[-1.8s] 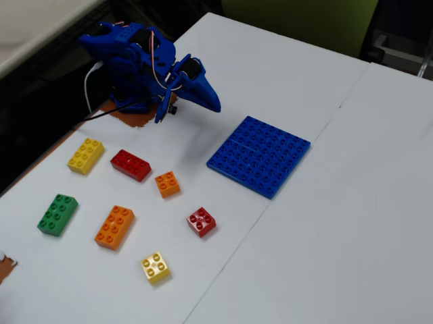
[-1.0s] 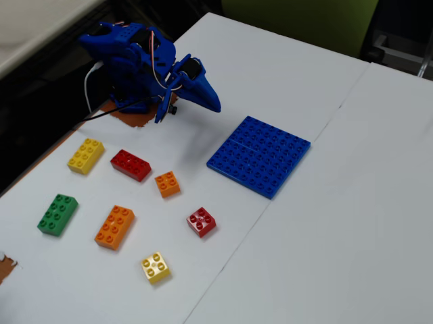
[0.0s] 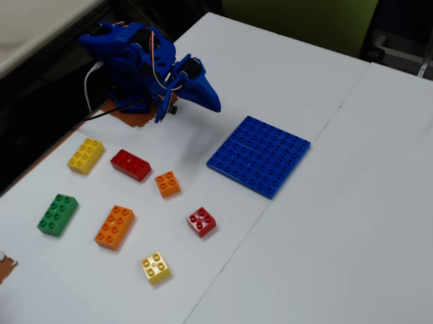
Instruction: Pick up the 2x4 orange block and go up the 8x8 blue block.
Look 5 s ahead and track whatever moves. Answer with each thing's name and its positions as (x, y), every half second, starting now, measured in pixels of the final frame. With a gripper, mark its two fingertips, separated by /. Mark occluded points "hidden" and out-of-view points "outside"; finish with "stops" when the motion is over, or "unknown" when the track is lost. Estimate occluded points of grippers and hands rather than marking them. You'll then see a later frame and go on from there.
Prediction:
gripper: (217, 119)/(217, 119) (201, 117)/(201, 117) (169, 116)/(169, 116) (124, 152)/(124, 152) (89, 199)/(90, 199) (89, 223)/(99, 226) (103, 216)/(111, 219) (104, 220)/(123, 228) (102, 224)/(121, 231) (101, 228)/(119, 235) (104, 228)/(119, 235)

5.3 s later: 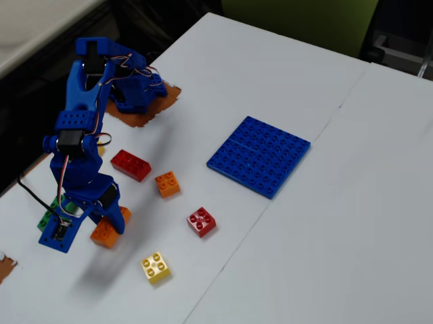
orange 2x4 block: (110, 226) (101, 222) (112, 188) (147, 143) (185, 115) (216, 120) (242, 124) (246, 122) stops
gripper: (104, 228)/(117, 234) (95, 225)/(107, 230) (100, 196)/(114, 198) (142, 150)/(159, 147) (186, 118)/(203, 111) (218, 123)/(231, 114) (239, 135)/(251, 125) (241, 133)/(253, 123) stops

